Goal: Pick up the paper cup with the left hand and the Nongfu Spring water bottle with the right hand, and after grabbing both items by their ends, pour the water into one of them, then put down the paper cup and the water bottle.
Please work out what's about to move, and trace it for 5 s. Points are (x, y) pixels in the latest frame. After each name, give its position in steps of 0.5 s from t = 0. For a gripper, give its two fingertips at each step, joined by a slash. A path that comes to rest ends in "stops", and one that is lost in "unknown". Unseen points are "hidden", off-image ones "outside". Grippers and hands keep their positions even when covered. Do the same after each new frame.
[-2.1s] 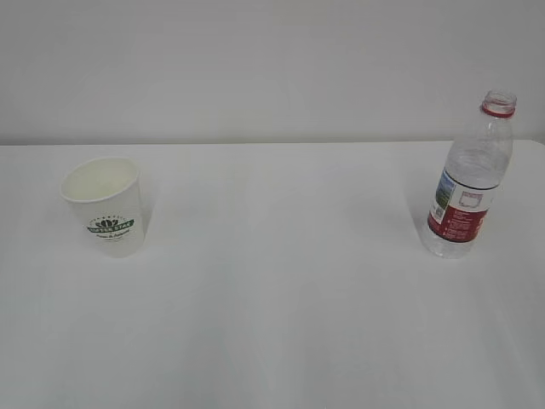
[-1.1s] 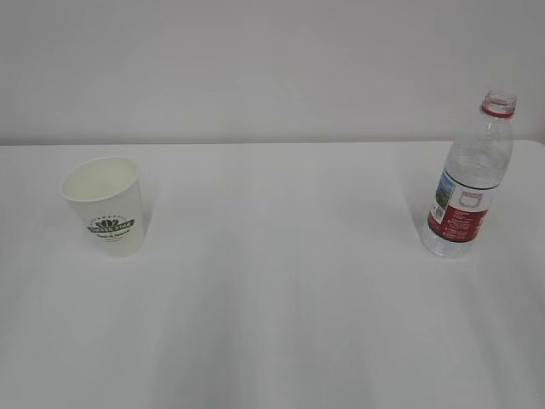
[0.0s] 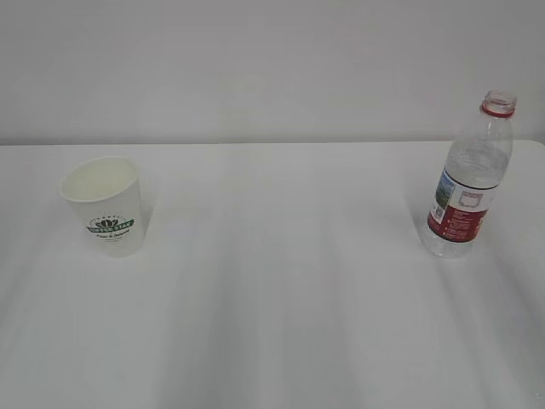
robot's left gripper: outside outside outside outside outside outside outside outside outside/(23, 189) (19, 221)/(51, 225) (31, 256)/(61, 260)
robot's right gripper: outside outside outside outside outside (534, 128)/outside (516, 171)/outside (490, 191)/(543, 181) (494, 246)/outside (488, 282)/(539, 277) (481, 252)/(531, 247)

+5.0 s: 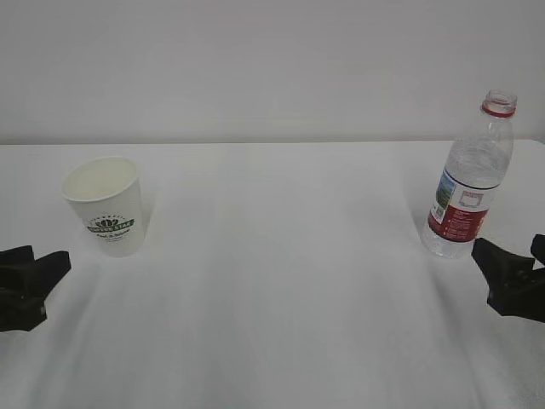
robot's left gripper: (31, 256)/(61, 260) (52, 269)/(79, 276) (59, 272)/(86, 281) stops
robot's right gripper: (481, 252)/(531, 247) (459, 240)/(506, 236) (440, 239)/(488, 235) (435, 226)/(483, 224) (433, 200)/(481, 199) (430, 176)/(477, 175) (424, 190)/(470, 189) (429, 189)/(465, 189) (432, 189)/(463, 188) (432, 189)/(463, 188) (432, 194)/(464, 189)

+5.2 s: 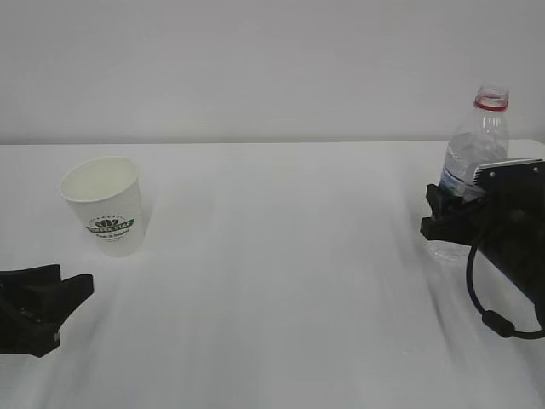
clear water bottle with red label: (470, 179) (483, 181) (497, 178) (509, 178) (511, 180) (523, 169) (538, 178) (542, 182) stops
robot's left gripper: (59, 276)/(86, 284) (59, 275)/(86, 283) (58, 275)/(85, 283) (58, 275)/(85, 283) (58, 275)/(85, 283) (54, 273)/(82, 280) (56, 274)/(83, 281) (50, 261)/(83, 268) (61, 251)/(103, 257) (75, 255)/(119, 261) (77, 240)/(122, 246)
robot's right gripper: (434, 197)/(466, 192) (446, 197)/(480, 192) (456, 197)/(491, 192) (467, 198)/(501, 192) (466, 196)/(499, 189) (477, 178)/(511, 171) (496, 194)/(532, 187) stops

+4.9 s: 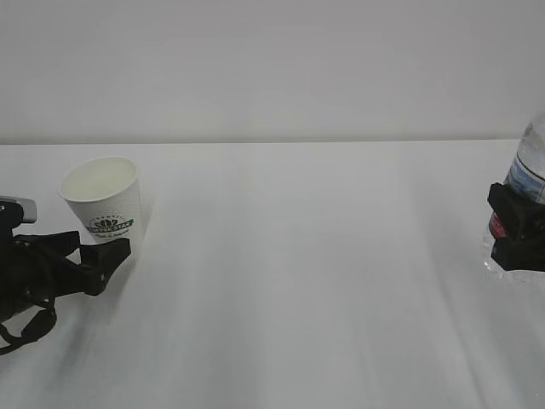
white paper cup with green logo: (106, 206) (106, 206) (106, 206) (105, 205) (107, 203) (108, 203) (116, 204) (126, 206) (142, 217) (190, 237) (249, 252)
robot's left gripper: (78, 240)/(122, 246) (80, 235)/(124, 240) (84, 234)/(128, 239) (88, 213)/(132, 220) (97, 214)/(139, 222) (99, 210)/(141, 218) (108, 212)/(139, 219) (125, 212)/(154, 223) (146, 223)/(171, 235) (195, 243)/(217, 261) (254, 253)/(275, 277)

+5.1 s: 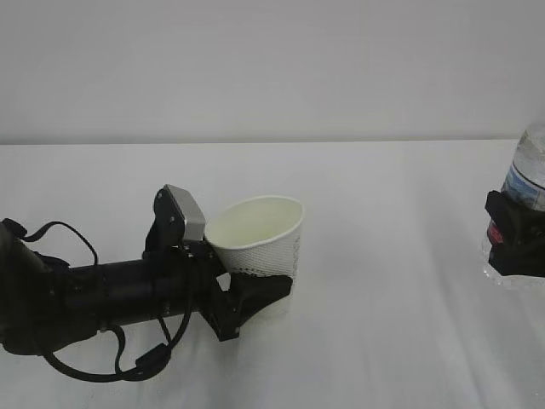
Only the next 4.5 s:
white paper cup with green logo: (259, 255) (292, 264) (308, 251) (323, 250) (341, 264) (359, 278) (361, 280) (368, 284) stops
clear water bottle with red label: (539, 187) (543, 185) (543, 186) (543, 193) (543, 201) (543, 210) (543, 213) (543, 211) (543, 209) (543, 206)
robot's left gripper: (264, 257)/(284, 283) (299, 280)/(320, 312) (316, 246)/(337, 276) (333, 255)/(355, 288) (355, 276)/(378, 313) (359, 279)/(382, 317) (359, 280)/(382, 318) (367, 286)/(391, 325) stops
robot's right gripper: (495, 202)/(531, 195) (500, 214)/(536, 207) (524, 192)/outside (534, 211)/outside (537, 220)/outside (538, 222)/outside (540, 218)/outside (541, 215)/outside (541, 215)/outside (542, 208)/outside

